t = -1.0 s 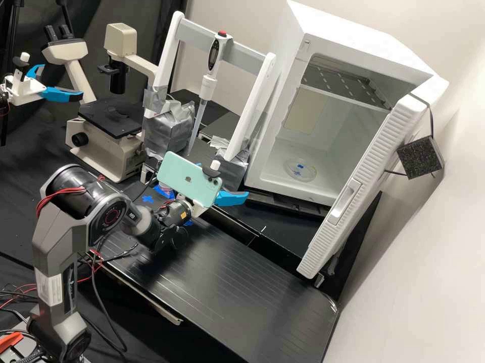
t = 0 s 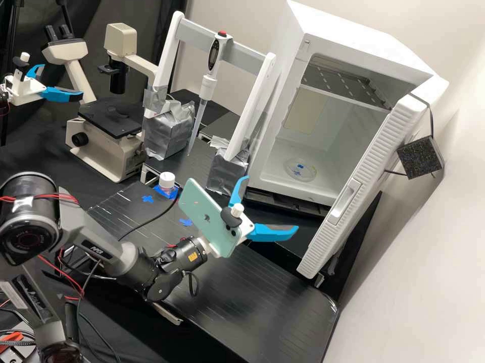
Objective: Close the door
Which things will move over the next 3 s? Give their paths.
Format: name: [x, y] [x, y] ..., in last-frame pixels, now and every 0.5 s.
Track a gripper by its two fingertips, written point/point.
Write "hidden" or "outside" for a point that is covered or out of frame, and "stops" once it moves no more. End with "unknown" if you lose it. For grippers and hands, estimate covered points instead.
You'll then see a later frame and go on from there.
white incubator door: [374, 172] [374, 172] [374, 172] [372, 171] [362, 164] [352, 152] [342, 139]
robot's right gripper: [293, 230]/[238, 175] [329, 272]/[280, 198] [341, 273]/[294, 205] [338, 257]/[289, 194] [315, 234]/[262, 175] [281, 188]/[217, 145] [270, 169]/[204, 133]

